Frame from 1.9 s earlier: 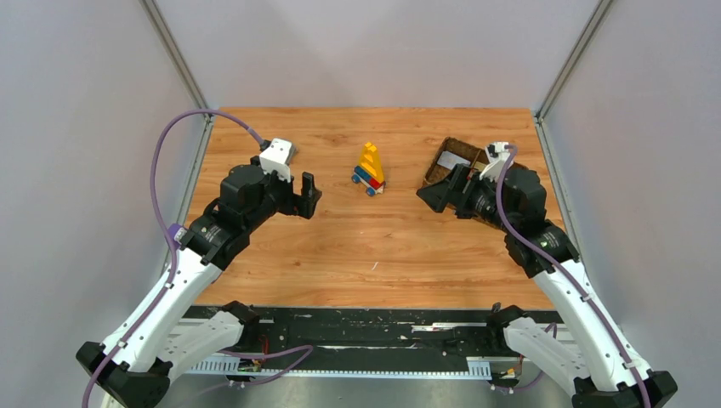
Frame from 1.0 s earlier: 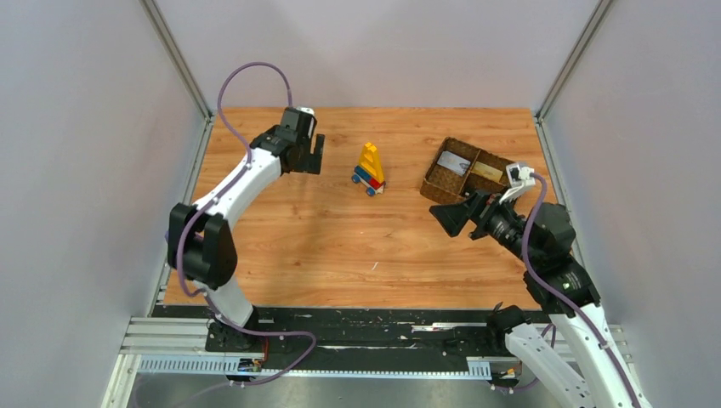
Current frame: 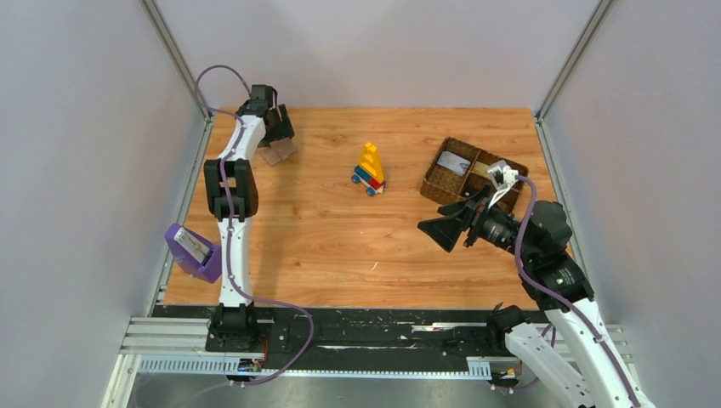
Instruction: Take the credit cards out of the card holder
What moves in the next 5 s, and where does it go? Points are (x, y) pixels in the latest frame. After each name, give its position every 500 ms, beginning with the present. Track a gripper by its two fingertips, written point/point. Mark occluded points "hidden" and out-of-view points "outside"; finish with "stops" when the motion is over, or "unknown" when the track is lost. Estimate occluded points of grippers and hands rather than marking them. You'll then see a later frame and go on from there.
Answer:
pinkish-brown card holder: (278, 152) (282, 155) (295, 169) (317, 198) (343, 231) (347, 234) stops
robot's left gripper: (269, 143)/(290, 135) (273, 146)/(291, 139) (287, 167)/(305, 162) (306, 196)/(322, 194) (333, 235)/(346, 233) (331, 214)/(350, 214) (295, 196)/(323, 201) (266, 201)/(296, 207) stops
robot's right gripper: (419, 223)/(436, 208) (418, 220)/(436, 206) (420, 219)/(438, 206) (421, 218)/(441, 206) (421, 219)/(441, 216) (417, 218)/(432, 223) (371, 231)/(384, 231) (349, 226)/(359, 227) (347, 229)/(355, 229) (346, 230)/(354, 229) (353, 229)/(353, 229)

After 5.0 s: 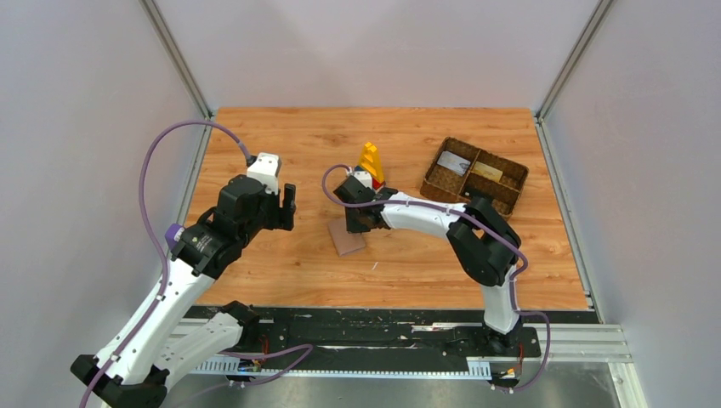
pinkish-brown card holder: (347, 236) (349, 238) (351, 241) (353, 244) (354, 246) (361, 247) (368, 249) (366, 251) (362, 252) stops
robot's left gripper: (264, 201)/(295, 207) (276, 206)/(305, 212) (320, 230)/(343, 233) (337, 235)/(357, 237) (341, 238)/(360, 239) (340, 239)/(358, 240) (352, 239)/(353, 239) (347, 238)/(347, 238) (343, 244)/(343, 244) stops
robot's right gripper: (353, 229)/(353, 229) (361, 236)/(361, 236) (366, 238)/(367, 238) (367, 241)/(367, 240) (367, 237)/(367, 237) (389, 245)/(390, 245) (397, 251)/(401, 251) (379, 238)/(390, 239) (357, 237)/(373, 241) (353, 242)/(366, 245) (361, 238)/(374, 240)

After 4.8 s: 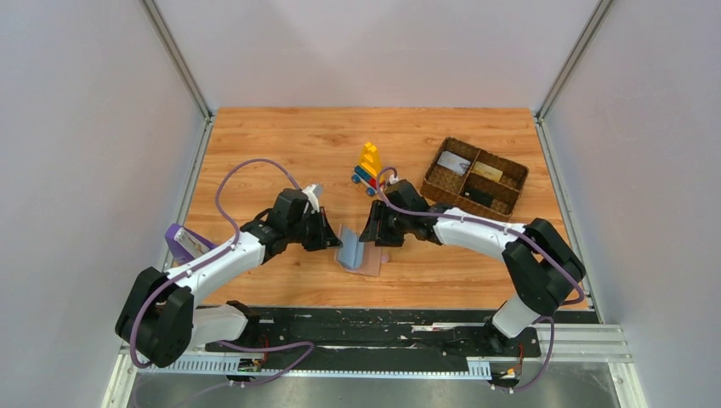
robot's left gripper: (341, 244)/(341, 244) (340, 244)/(340, 244) (340, 244)/(340, 244) (340, 245)/(340, 245) (340, 245)/(340, 245) (340, 245)/(340, 245) (340, 247)/(340, 247) (339, 249)/(339, 249) (338, 249)/(338, 249) (333, 250)/(337, 250) (326, 246)/(338, 244)
robot's right gripper: (361, 240)/(373, 243) (352, 235)/(359, 237) (346, 245)/(357, 247) (345, 246)/(356, 249) (355, 248)/(365, 250) (352, 237)/(367, 241) (345, 241)/(360, 245) (349, 245)/(362, 249) (359, 247)/(372, 250) (364, 245)/(374, 247) (358, 244)/(363, 245)

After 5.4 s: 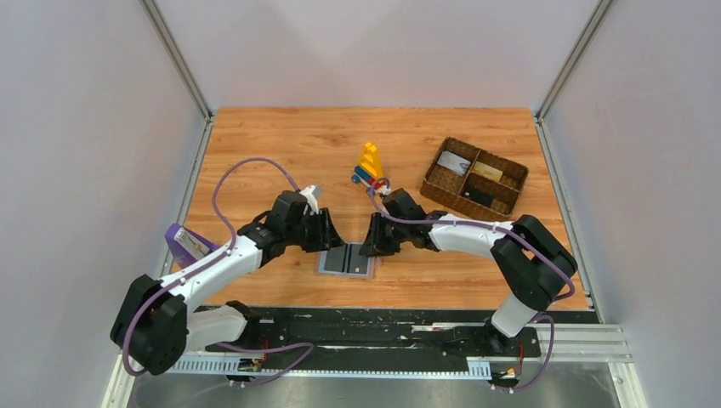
robot's left gripper: (333, 246)/(345, 244) (342, 251)/(352, 249) (346, 252)/(355, 250) (349, 255)/(356, 254) (352, 255)/(352, 255) (349, 256)/(349, 256) (345, 254)/(345, 254) (345, 253)/(345, 253) (343, 254)/(344, 253) (346, 252)/(349, 252) (348, 254)/(353, 253)

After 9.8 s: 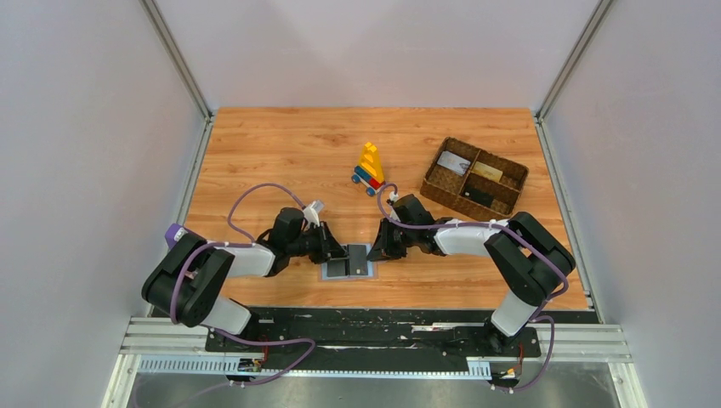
robot's left gripper: (348, 256)/(349, 255) (348, 255)/(348, 255) (347, 254)/(347, 254) (349, 258)/(349, 258) (345, 257)/(345, 257) (343, 257)/(344, 257) (342, 255)/(342, 255) (329, 241)/(329, 241) (332, 251)/(337, 249) (336, 255)/(343, 253) (342, 256)/(349, 253)

